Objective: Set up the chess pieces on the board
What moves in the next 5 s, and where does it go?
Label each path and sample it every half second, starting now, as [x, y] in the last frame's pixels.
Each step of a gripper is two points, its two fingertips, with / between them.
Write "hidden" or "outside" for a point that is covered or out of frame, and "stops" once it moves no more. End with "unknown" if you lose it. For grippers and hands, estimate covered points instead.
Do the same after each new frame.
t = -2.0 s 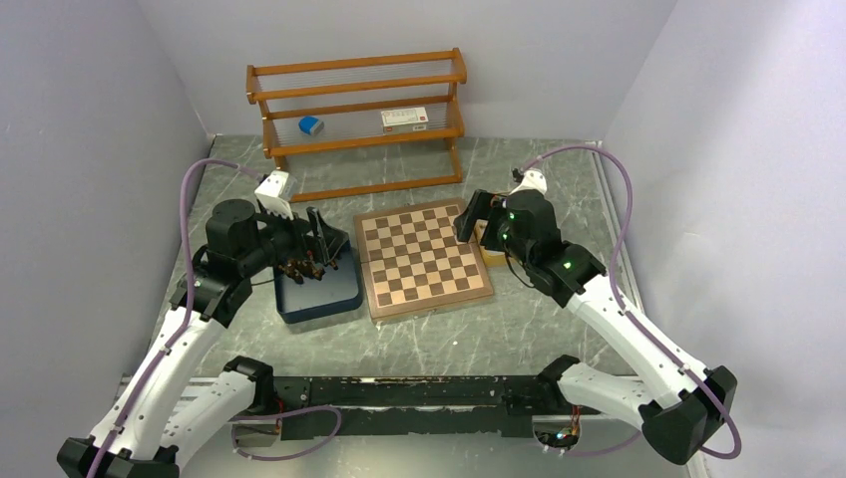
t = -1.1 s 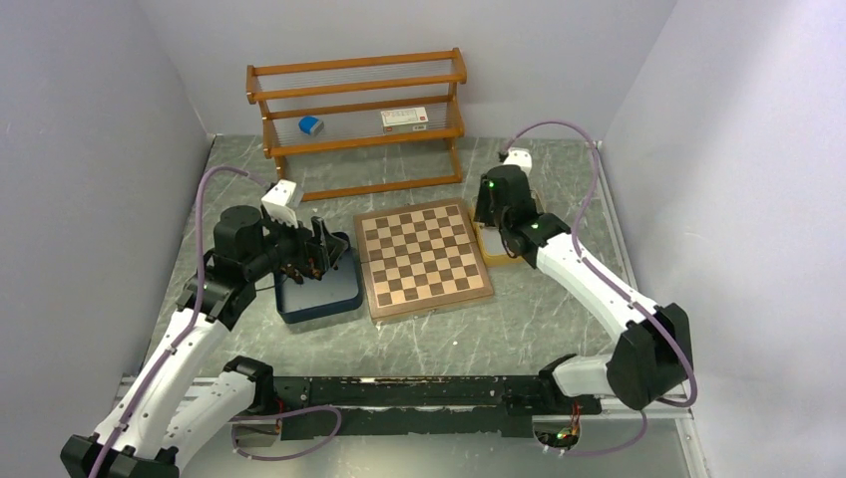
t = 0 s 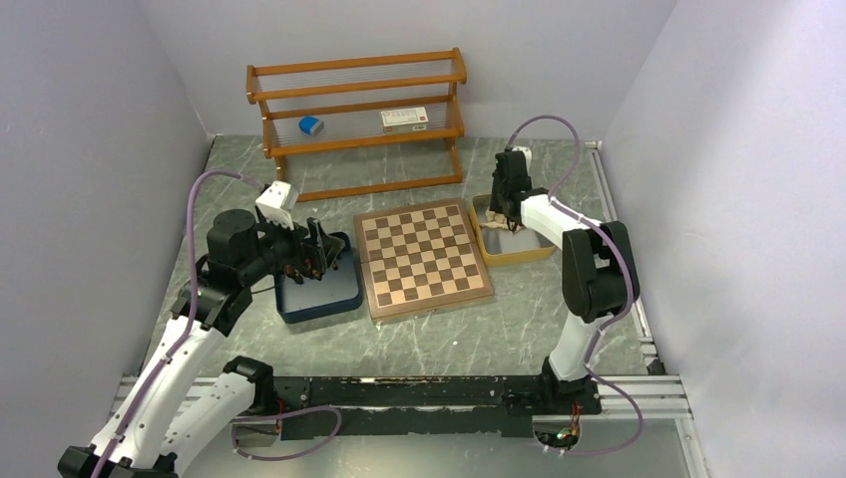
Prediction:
robot's right gripper: [497, 203]/[506, 204] [497, 208]/[504, 208] [498, 207]/[503, 208] [502, 202]/[506, 203] [499, 194]/[503, 194] [462, 195]/[466, 194] [454, 202]/[458, 202] [452, 201]/[456, 200] [449, 203]/[453, 202] [440, 203]/[443, 202] [430, 206]/[434, 205]

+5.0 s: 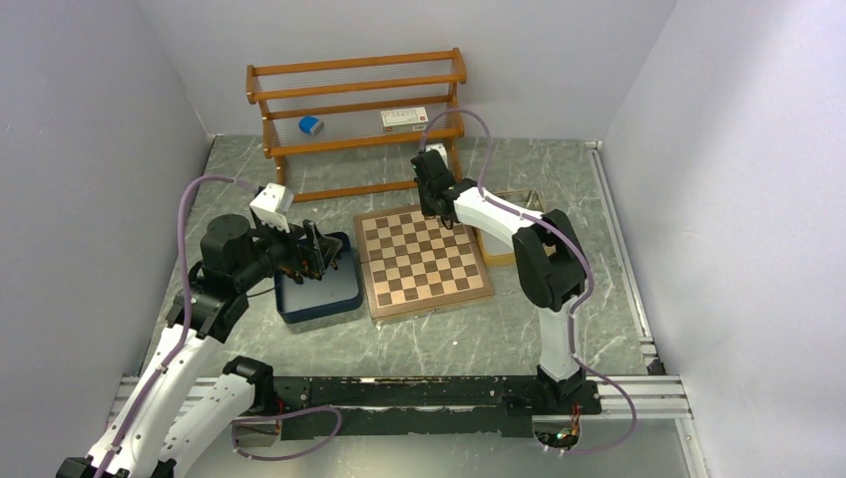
robot's right gripper: [429, 207]/[433, 206] [428, 208]/[431, 207] [427, 207]/[431, 206] [425, 209]/[433, 207] [419, 207]/[435, 204] [456, 190]/[467, 189] [493, 201]/[503, 202] [497, 212]/[506, 212] [499, 215]/[505, 215] [500, 216]/[503, 216] [502, 204]/[505, 204]

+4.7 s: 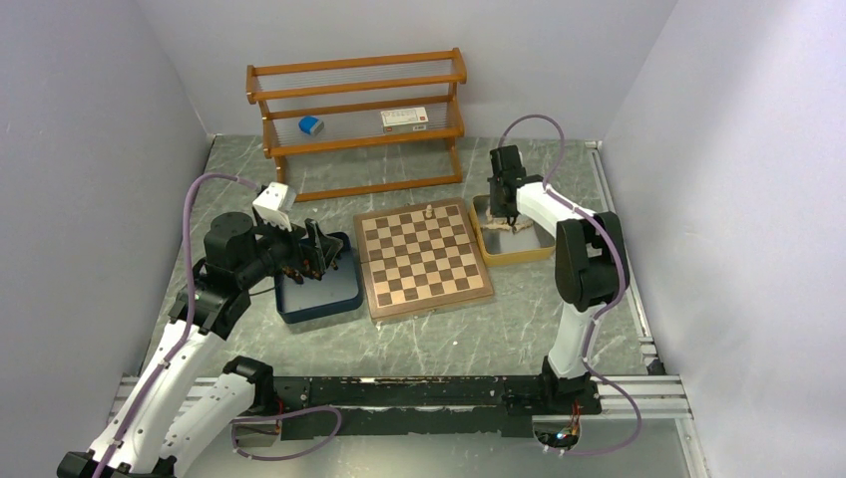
light wooden chess piece: hidden [497, 202] hidden hidden [440, 209] stops
robot's right gripper: [501, 214]/[504, 214] [497, 195]/[500, 195] [456, 192]/[459, 191] [444, 203]/[447, 203] [441, 206]/[444, 205] [439, 207]/[442, 207] [438, 207]/[442, 206] [438, 207]/[442, 206] [436, 211]/[444, 209] [436, 205]/[446, 204] [467, 182]/[477, 181]

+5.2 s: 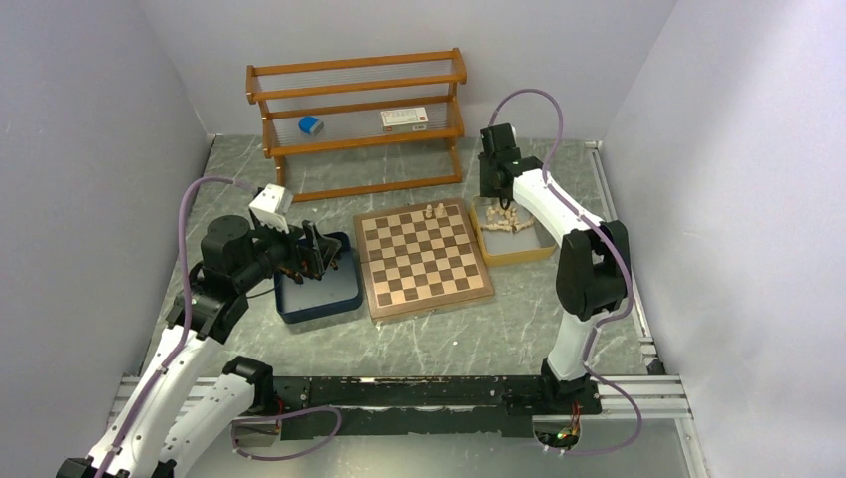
light wooden chess piece: [492, 214] [492, 214] [492, 214] [492, 214] [492, 214] [492, 208] hidden hidden [452, 207] stops
robot's right gripper: [487, 192]/[496, 191] [489, 204]/[499, 204] [490, 208]/[499, 208] [490, 212]/[497, 212] [492, 213]/[496, 213] [493, 204]/[498, 204] [476, 194]/[481, 194] [452, 199]/[456, 199] [450, 206]/[454, 205] stops

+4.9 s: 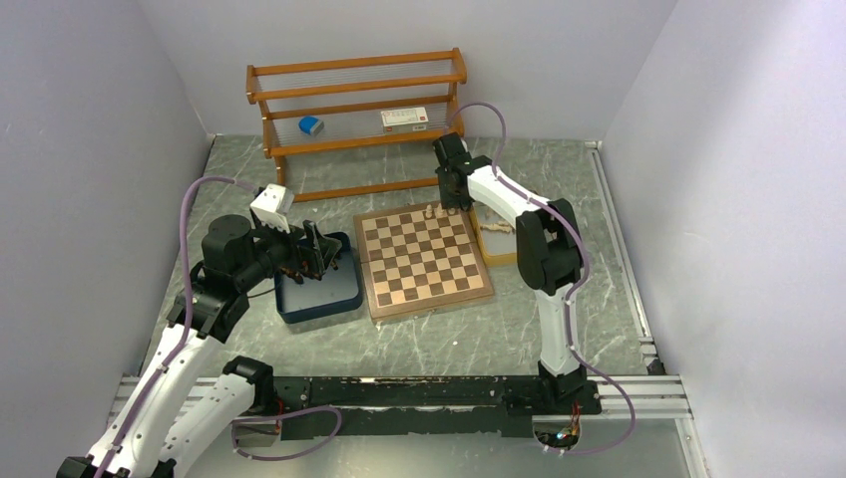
robot's right gripper: [449, 207]/[457, 206] [449, 206]/[457, 205] [451, 194]/[460, 193] [484, 196]/[492, 196] [485, 202]/[493, 202] [488, 208]/[494, 209] [489, 208]/[493, 208] [492, 205]/[496, 205] [477, 196]/[480, 196] [455, 205]/[458, 205] [453, 213]/[456, 212]

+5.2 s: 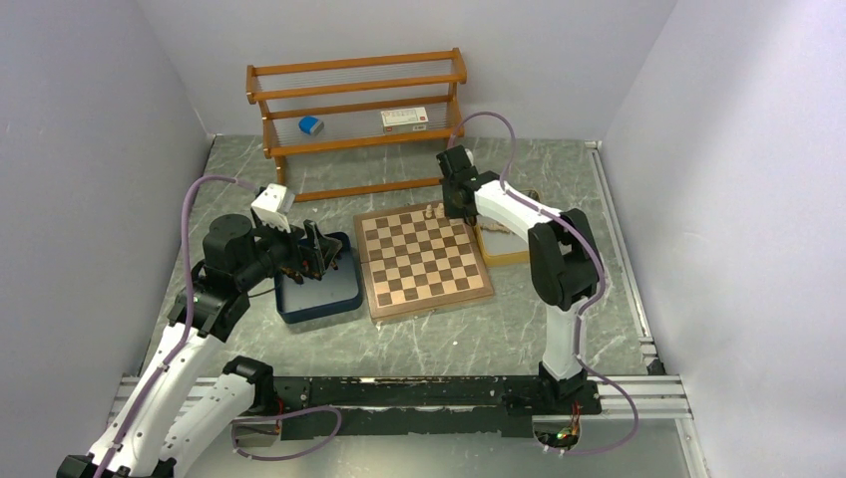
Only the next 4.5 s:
robot's left gripper: [306, 231]/[340, 242] [306, 231]/[340, 242] [306, 231]/[340, 242] [306, 231]/[340, 242] [310, 234]/[344, 243] [314, 236]/[346, 245] [321, 240]/[354, 251] stops
robot's right gripper: [453, 215]/[456, 215] [454, 216]/[459, 216] [453, 216]/[461, 215] [451, 211]/[461, 210] [486, 193]/[496, 194] [510, 200]/[520, 202] [508, 209]/[518, 211] [505, 213]/[514, 213] [502, 207]/[510, 207] [501, 207]/[505, 207]

